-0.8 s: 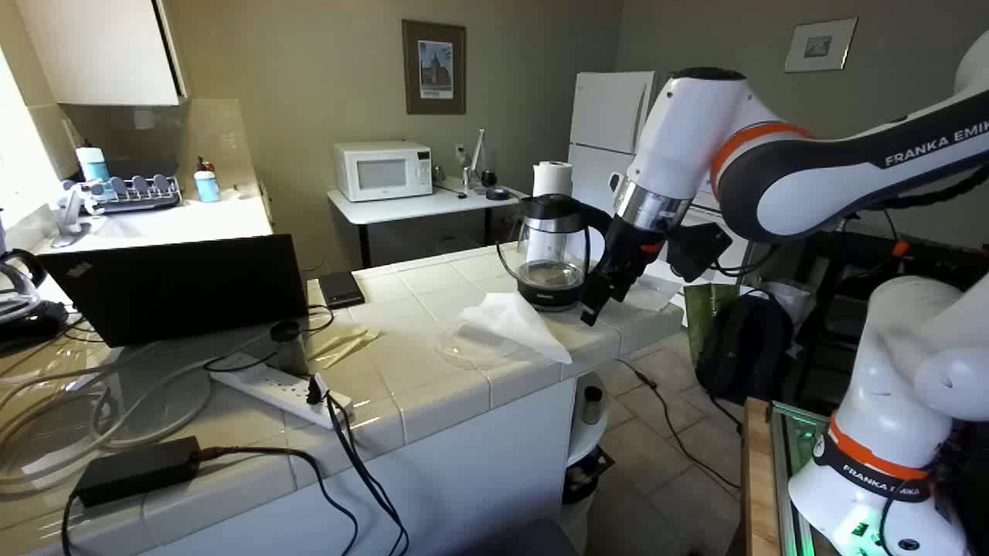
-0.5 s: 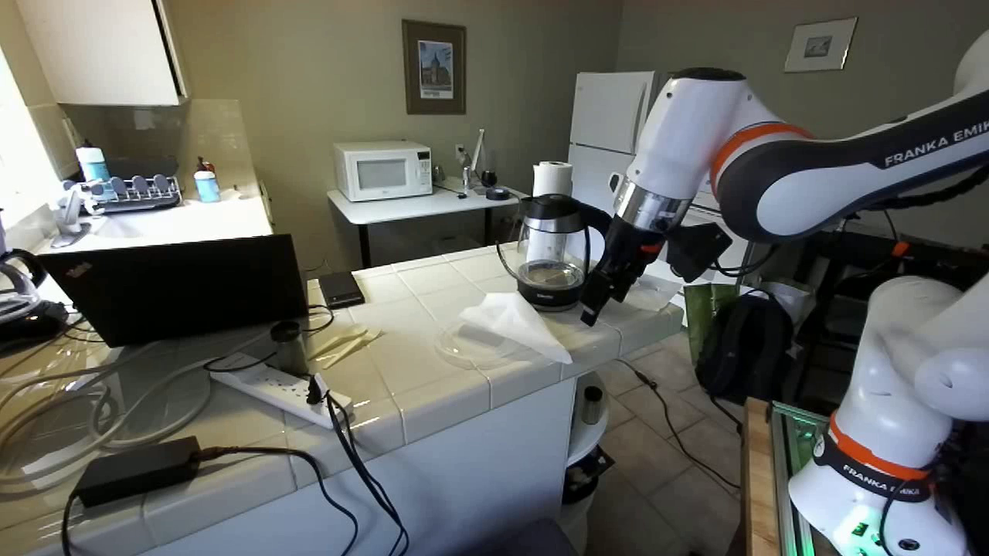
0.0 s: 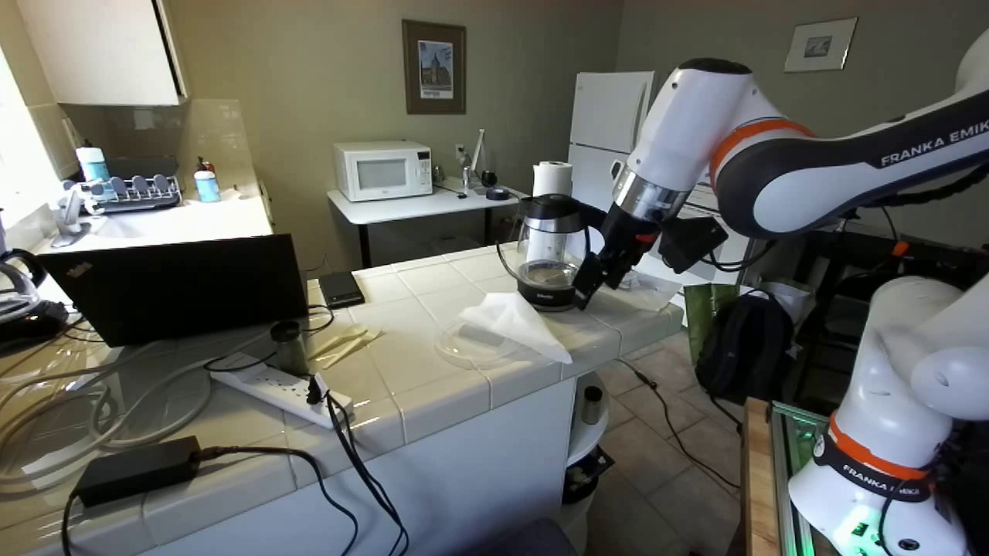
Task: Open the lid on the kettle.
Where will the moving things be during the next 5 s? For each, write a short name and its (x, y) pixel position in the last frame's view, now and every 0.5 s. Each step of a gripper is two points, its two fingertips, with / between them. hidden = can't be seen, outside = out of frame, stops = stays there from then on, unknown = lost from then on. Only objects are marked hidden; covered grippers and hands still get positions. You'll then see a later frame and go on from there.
gripper: (608, 287)/(579, 307) (600, 219)/(566, 227) (593, 169)/(566, 167) (578, 166)/(570, 166) (568, 175)/(567, 175) (563, 186)/(563, 186) (558, 192)/(558, 192) (553, 196)/(553, 196) (551, 184)/(551, 184) (564, 169)/(564, 169) (573, 218)/(573, 218)

